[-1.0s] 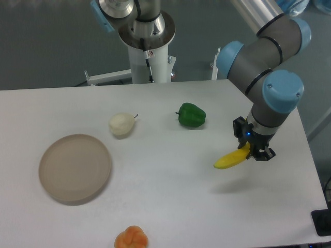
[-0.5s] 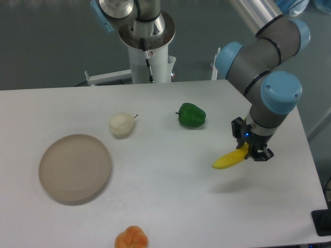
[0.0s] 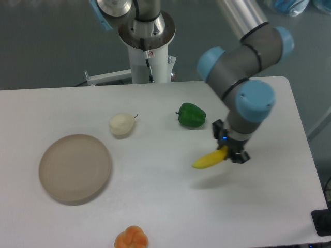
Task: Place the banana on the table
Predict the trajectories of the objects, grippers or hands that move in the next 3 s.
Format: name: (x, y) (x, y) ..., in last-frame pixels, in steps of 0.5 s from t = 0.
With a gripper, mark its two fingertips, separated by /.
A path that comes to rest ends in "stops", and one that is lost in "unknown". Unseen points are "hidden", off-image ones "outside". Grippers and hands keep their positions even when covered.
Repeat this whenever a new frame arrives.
yellow banana: (225, 148) (174, 149) (163, 138) (159, 136) stops
gripper: (225, 154)/(225, 153) (173, 153)/(172, 152) (160, 139)/(158, 137) (162, 143)/(152, 135) (176, 153)/(154, 137) (219, 159)/(197, 140) (255, 160)/(234, 139)

